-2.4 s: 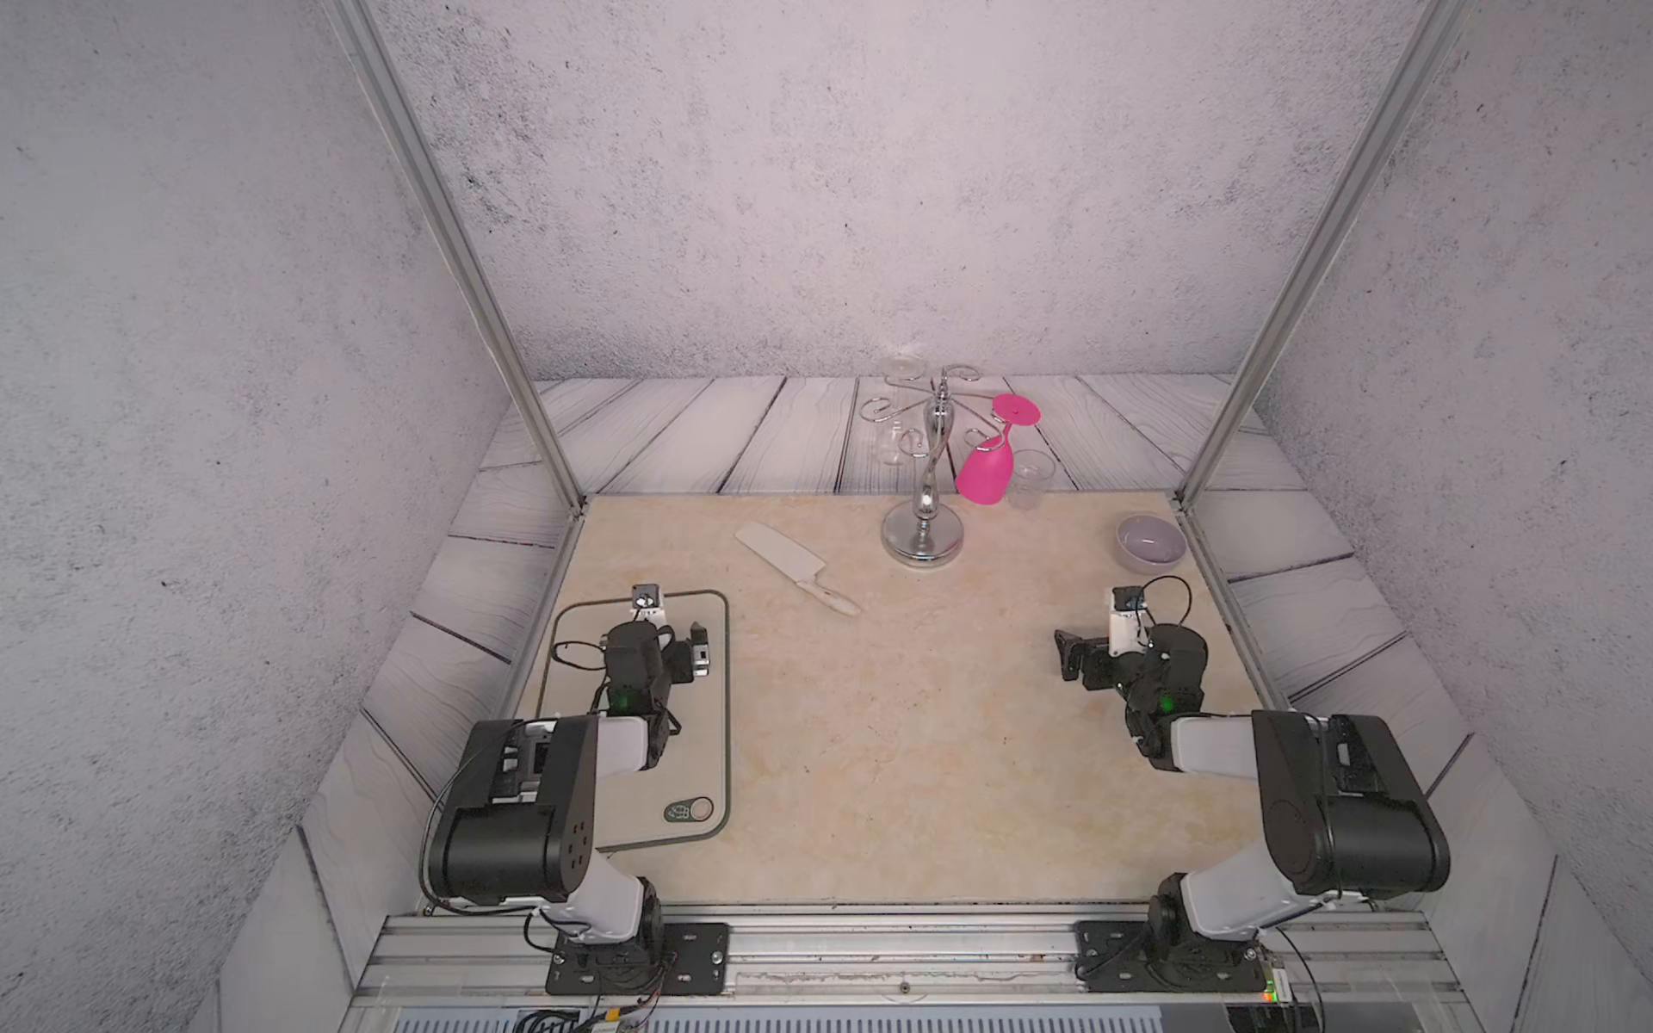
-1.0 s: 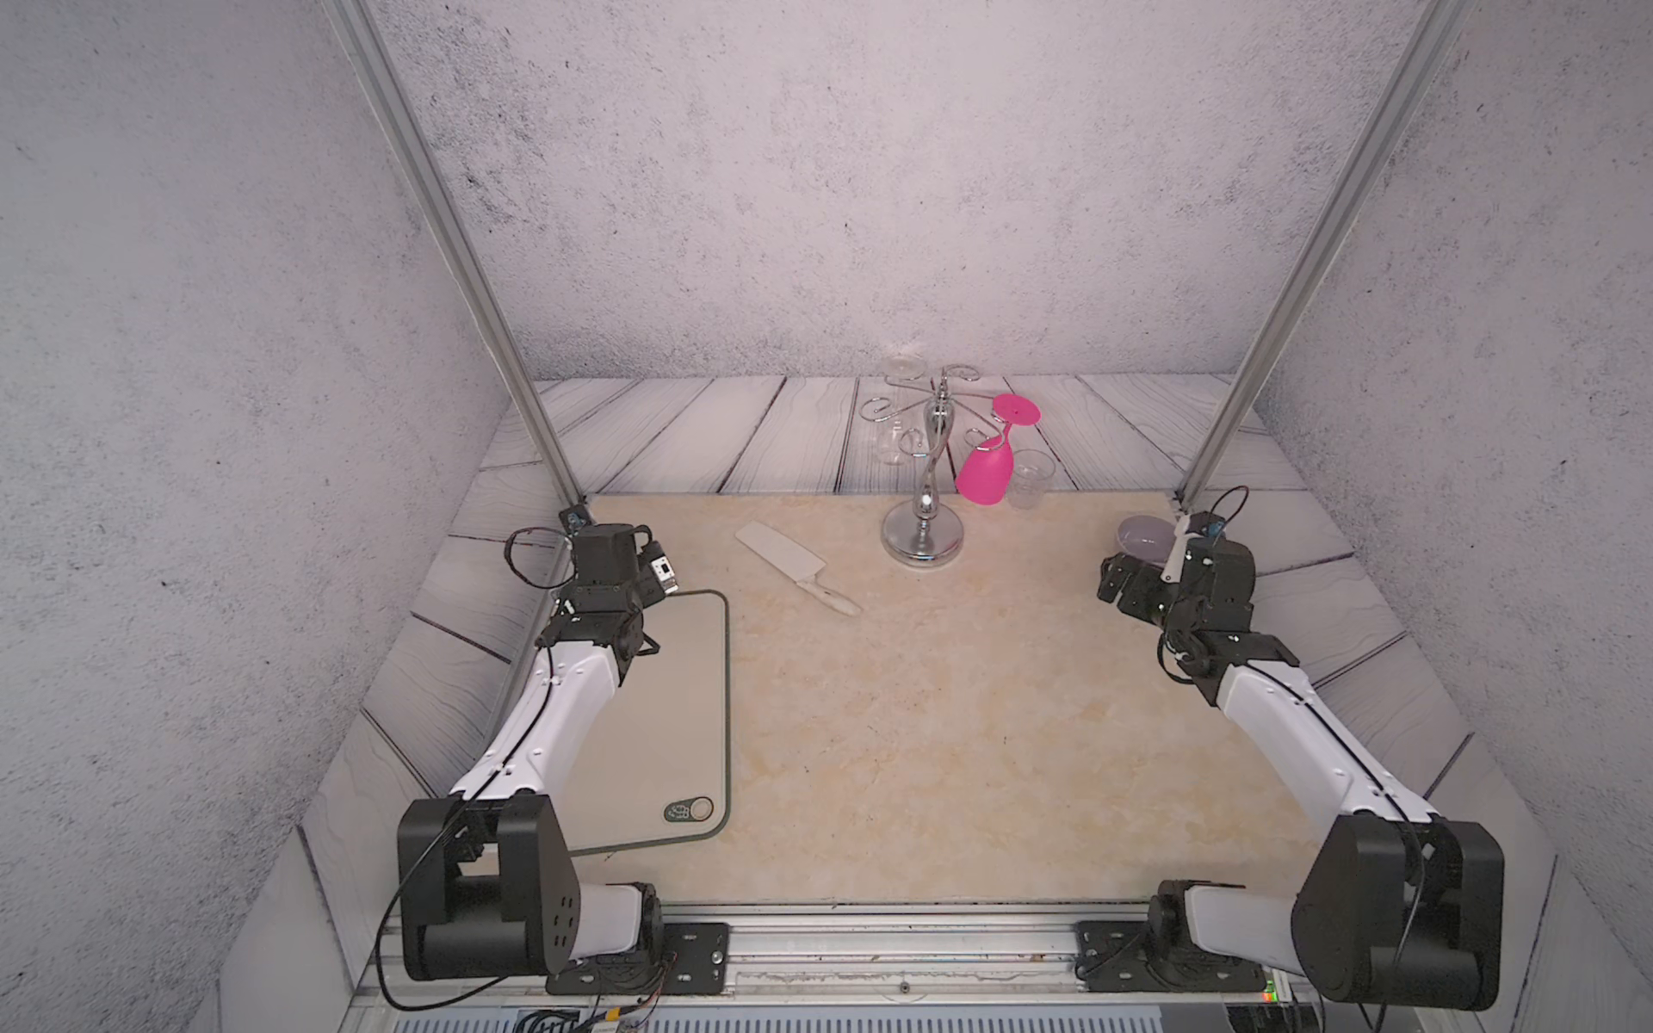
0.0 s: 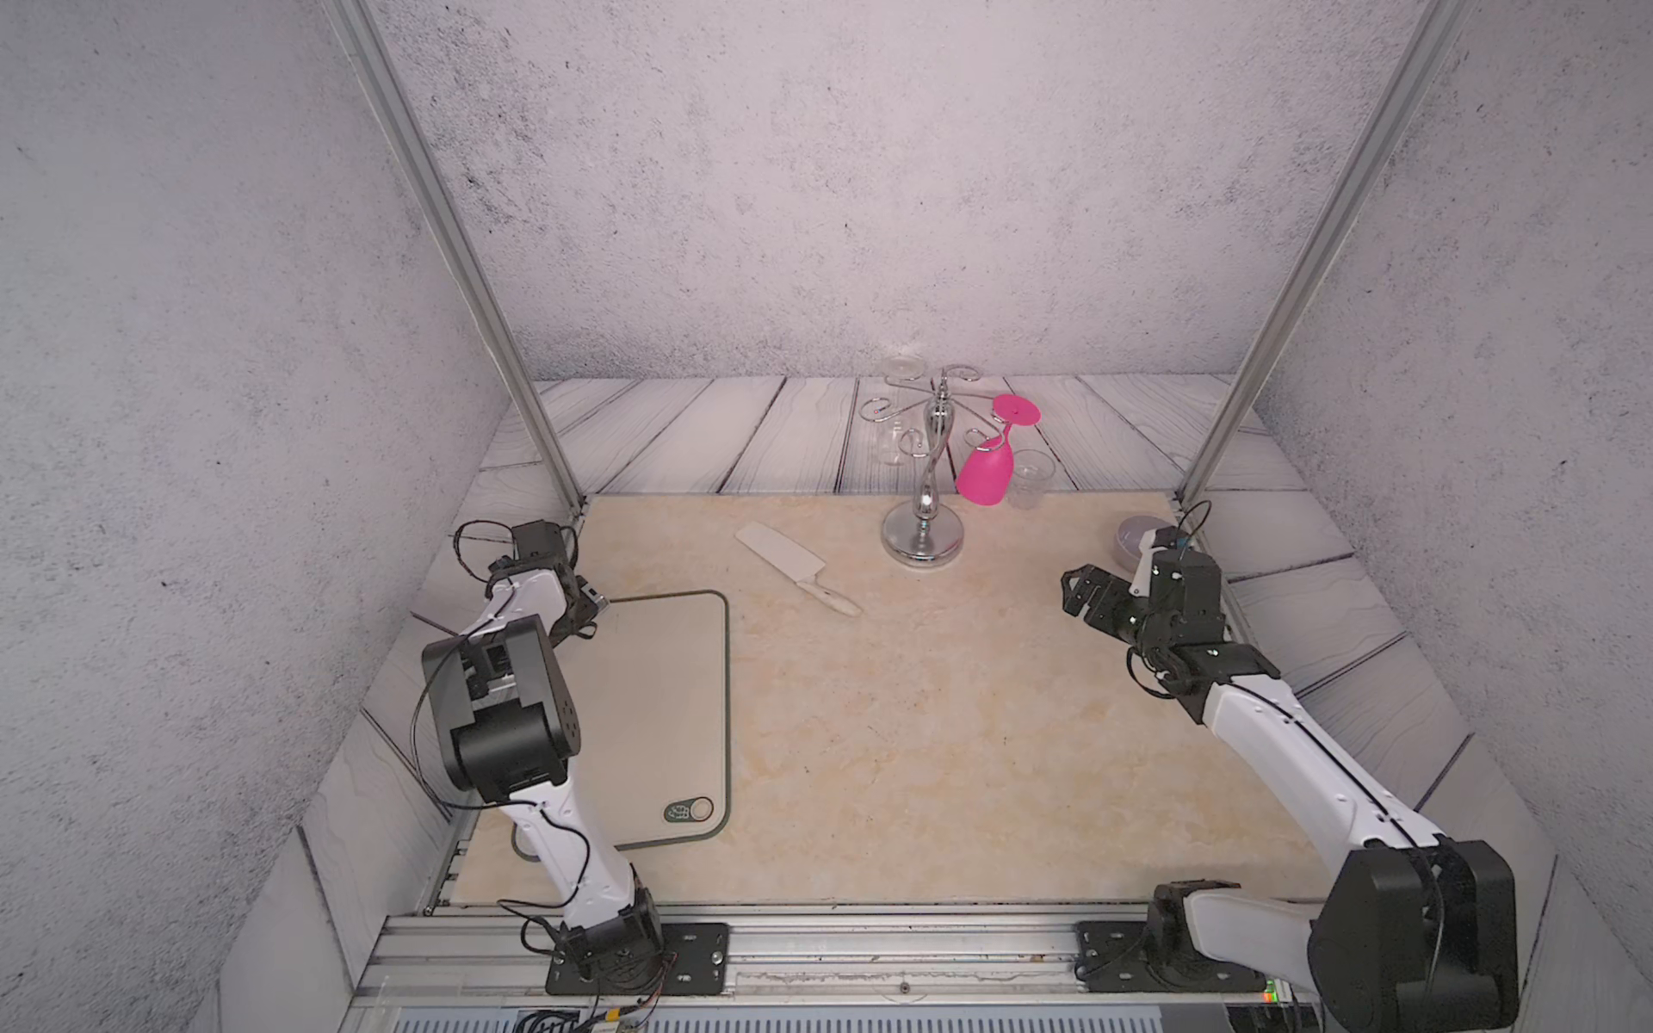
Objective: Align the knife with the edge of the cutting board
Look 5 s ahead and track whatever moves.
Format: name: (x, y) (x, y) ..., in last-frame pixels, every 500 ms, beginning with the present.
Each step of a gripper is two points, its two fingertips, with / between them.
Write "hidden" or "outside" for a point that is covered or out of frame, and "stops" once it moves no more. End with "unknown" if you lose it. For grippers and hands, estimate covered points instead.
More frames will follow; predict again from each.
beige cutting board with green rim: (633, 718) (647, 716) (679, 721) (737, 733) (772, 741) (772, 741) (772, 741) (772, 741) (772, 741) (772, 741) (807, 730)
left gripper: (584, 612)/(571, 628) (603, 611)/(589, 626) (645, 612)/(630, 628) (715, 619)/(699, 636) (733, 668)/(717, 688) (697, 757)/(682, 778) (704, 773)/(688, 790) (709, 761)/(694, 777) (701, 783)/(685, 802) (692, 806)/(677, 826) (714, 758)/(699, 775)
right gripper: (1067, 573)/(1067, 612) (1055, 584)/(1058, 622) (1040, 597)/(1046, 635) (1018, 616)/(1027, 655) (963, 633)/(974, 665) (890, 644)/(902, 664) (873, 653)/(888, 669) (869, 659)/(885, 674) (859, 655)/(876, 669) (850, 651)/(868, 664) (891, 677)/(905, 695)

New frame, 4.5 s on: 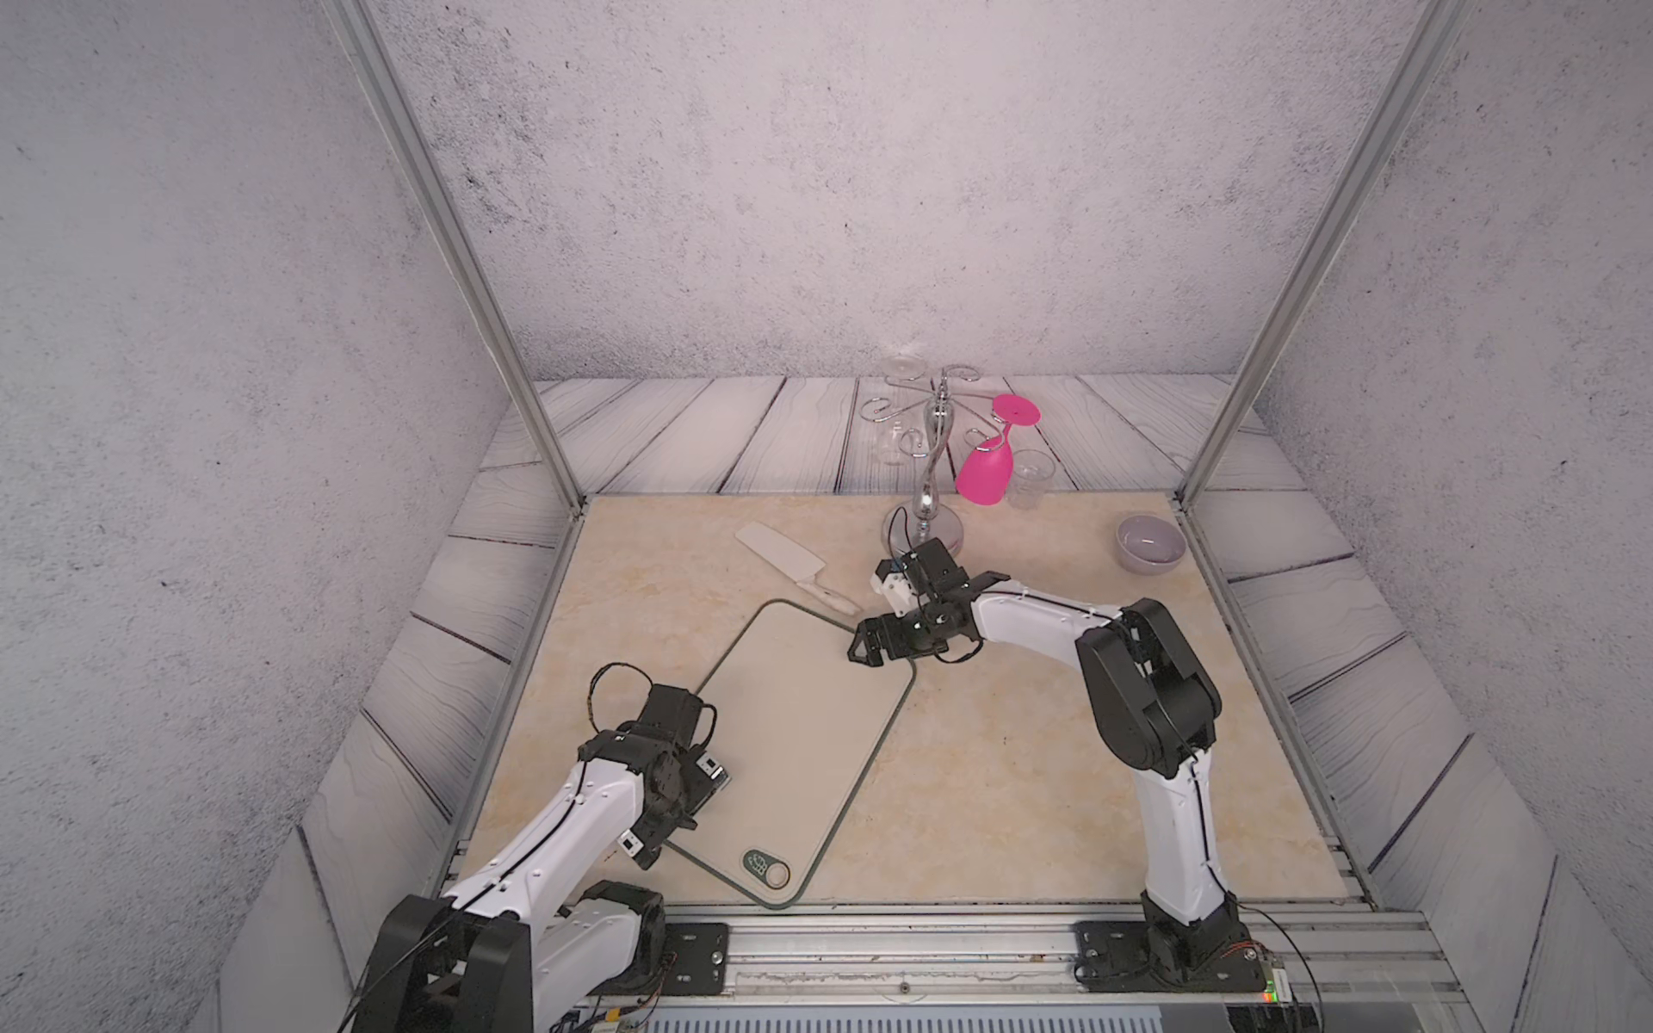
beige cutting board with green rim: (772, 741) (807, 730) (842, 718) (855, 709) stops
left gripper: (692, 806)/(677, 826) (714, 758)/(699, 775) (736, 710)/(721, 723) (756, 673)/(739, 684) (766, 652)/(748, 664) (768, 642)/(751, 655) (769, 632)/(754, 647) (726, 669)/(713, 692) (706, 693)/(702, 718) stops
right gripper: (850, 651)/(868, 664) (891, 677)/(905, 695) (932, 702)/(943, 726) (942, 736)/(950, 759) (937, 735)/(946, 759) (923, 711)/(933, 737) (908, 687)/(921, 716) (850, 625)/(863, 653) (842, 590)/(853, 615) stops

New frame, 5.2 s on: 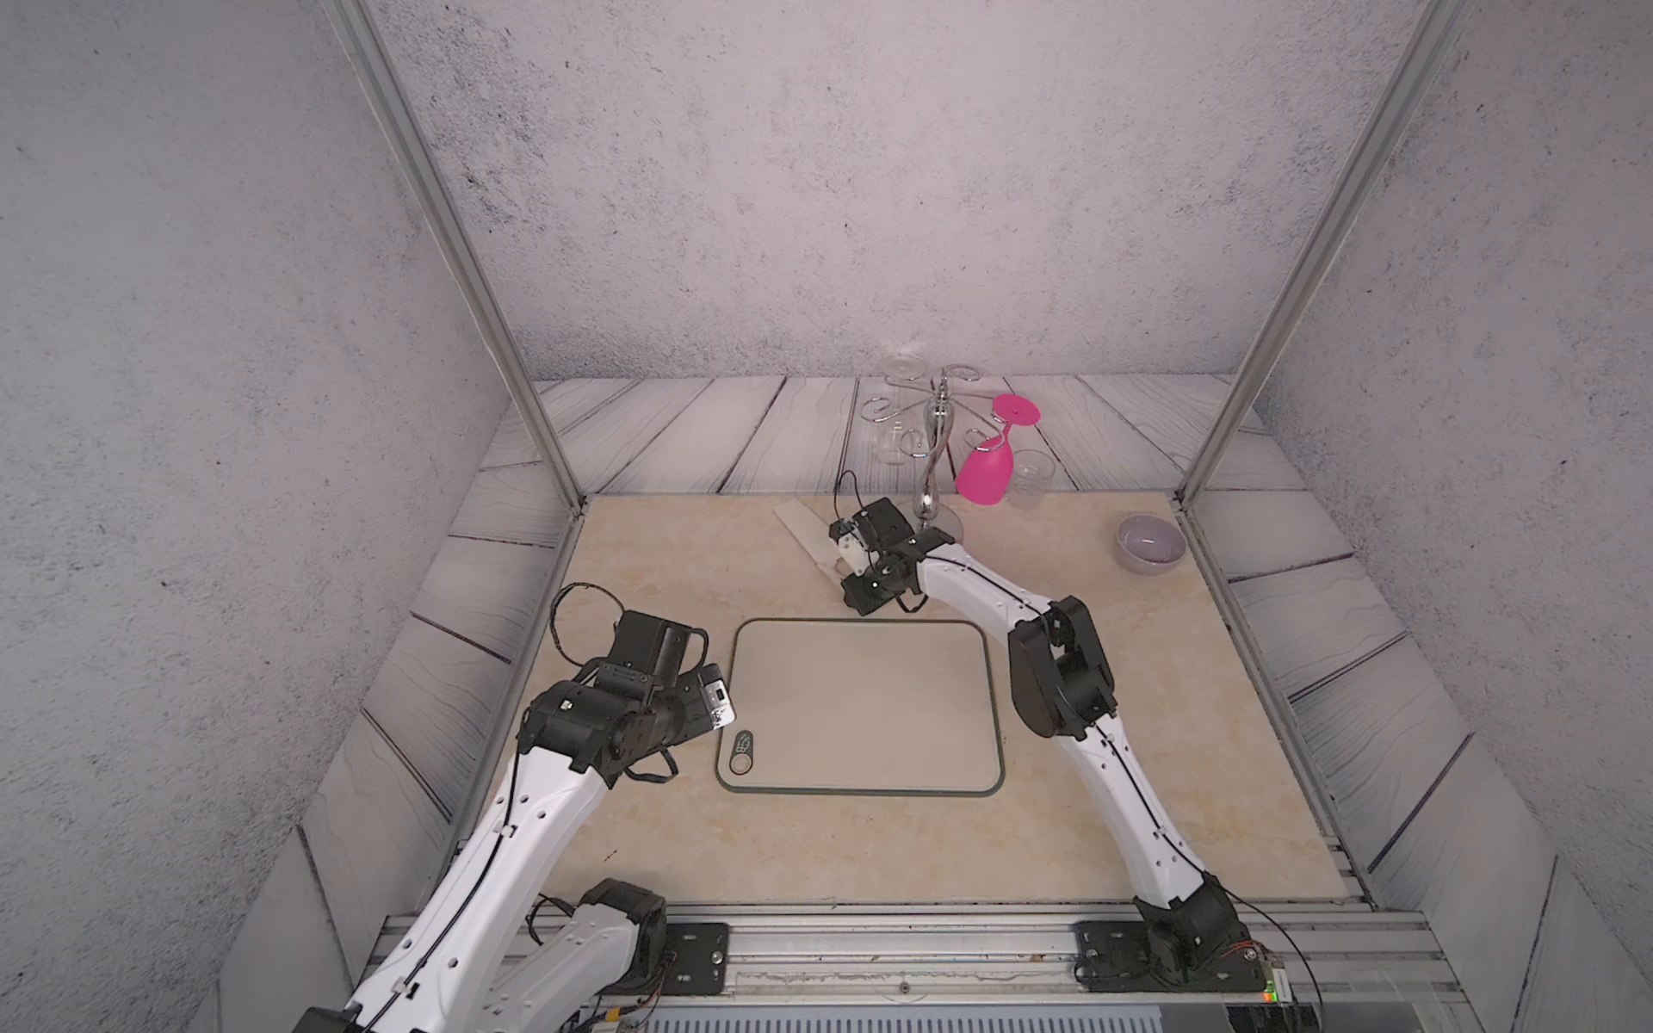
white knife: (821, 547) (821, 560) (834, 597) (846, 624) (847, 628) (847, 628) (847, 628) (850, 624) (874, 617) (928, 651) (970, 684)
right gripper: (847, 597)/(860, 612) (852, 607)/(865, 622) (865, 635)/(881, 651) (876, 678)/(892, 696) (863, 675)/(878, 692) (847, 659)/(863, 674) (848, 654)/(863, 669) (853, 654)/(868, 670) (875, 657)/(889, 672) (913, 698)/(930, 710) (941, 737)/(962, 747)

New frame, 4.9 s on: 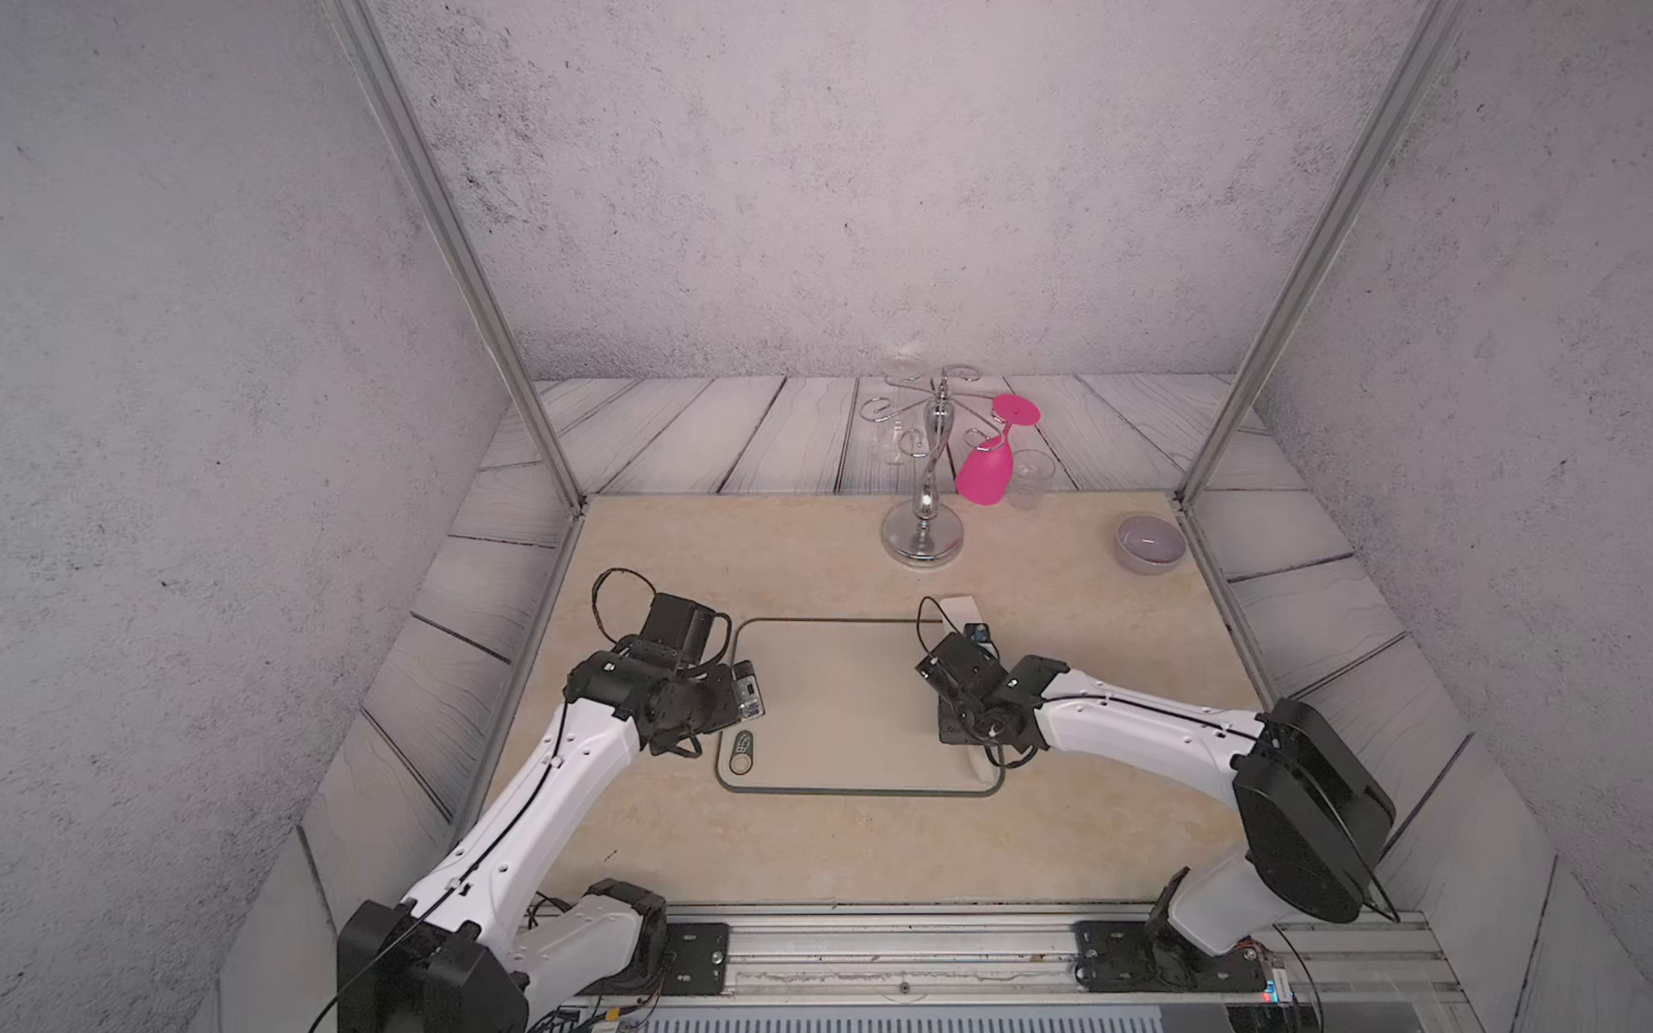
left gripper: (726, 700)/(726, 726) (726, 696)/(726, 722) (728, 689)/(728, 715) (728, 687)/(728, 713) (728, 687)/(728, 713) (728, 686)/(728, 712) (721, 674)/(720, 699) (701, 648)/(699, 672) (687, 641)/(684, 663) (683, 630)/(682, 650) (687, 623)/(687, 644)
right gripper: (943, 731)/(963, 741) (934, 758)/(958, 766) (932, 764)/(955, 772) (930, 764)/(953, 772) (929, 763)/(952, 771) (927, 761)/(952, 769) (967, 732)/(989, 743) (1065, 664)/(1078, 683) (1086, 646)/(1092, 670) (1094, 632)/(1091, 661) (1091, 627)/(1087, 660)

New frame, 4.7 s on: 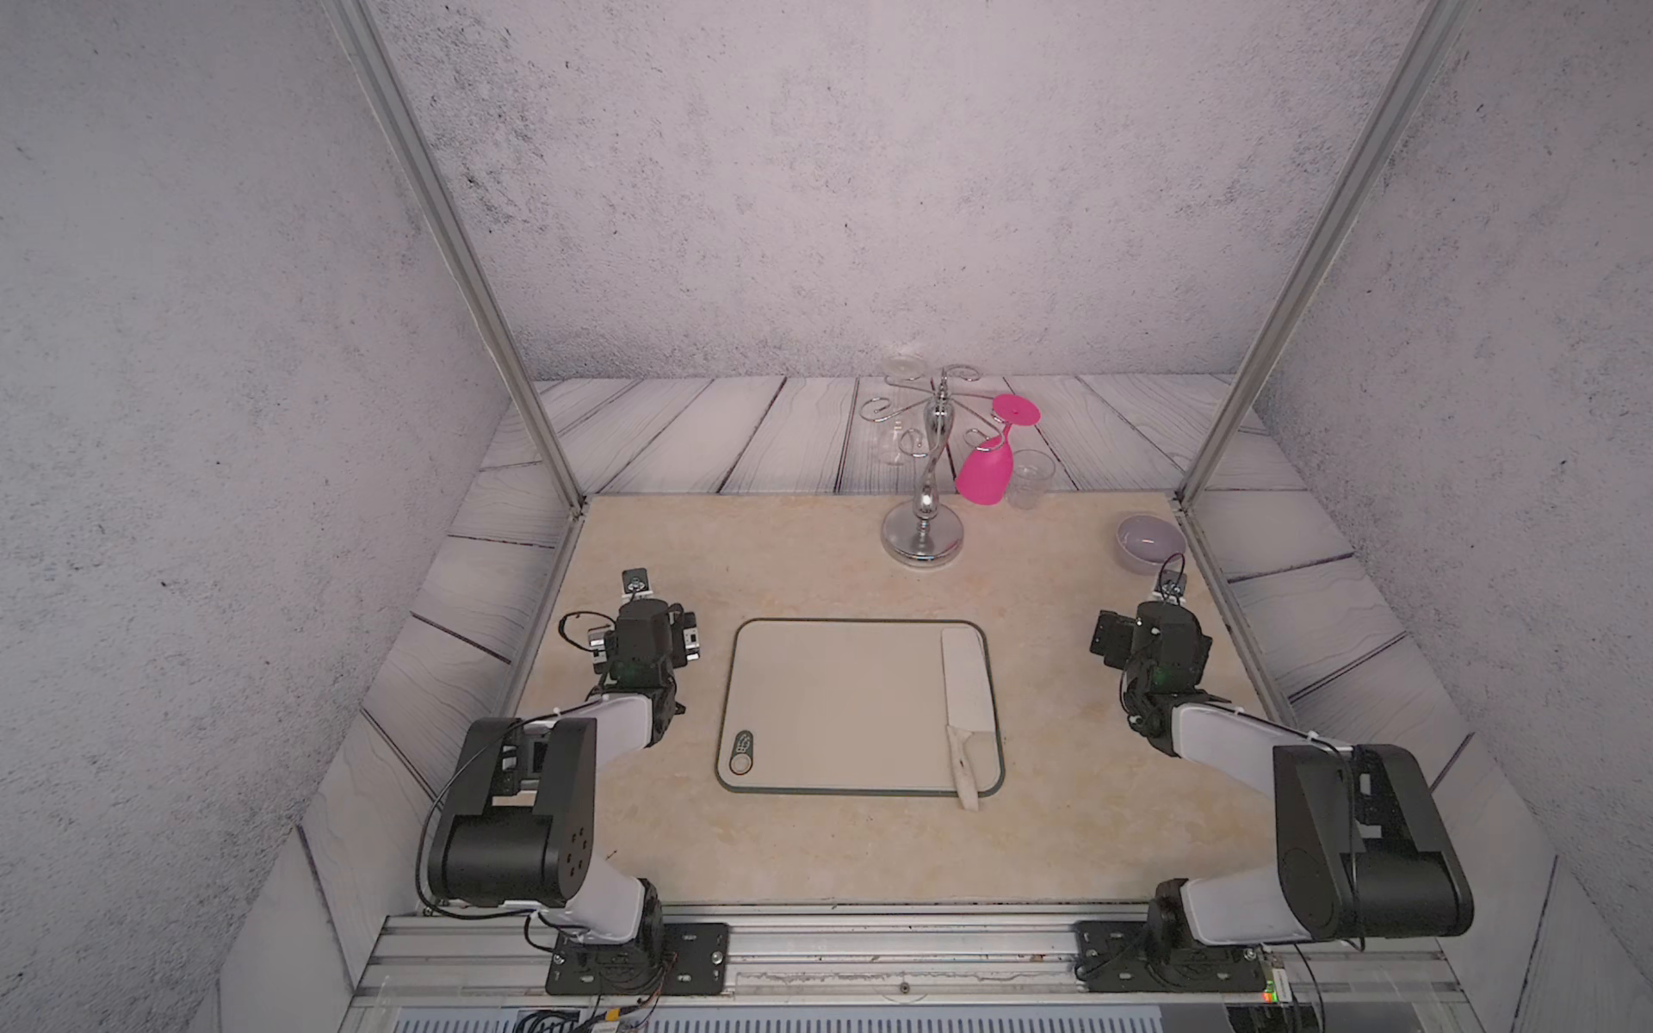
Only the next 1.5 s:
right gripper: (1098, 625)/(1092, 656) (1086, 628)/(1083, 662) (1074, 631)/(1074, 669) (1064, 633)/(1067, 674)

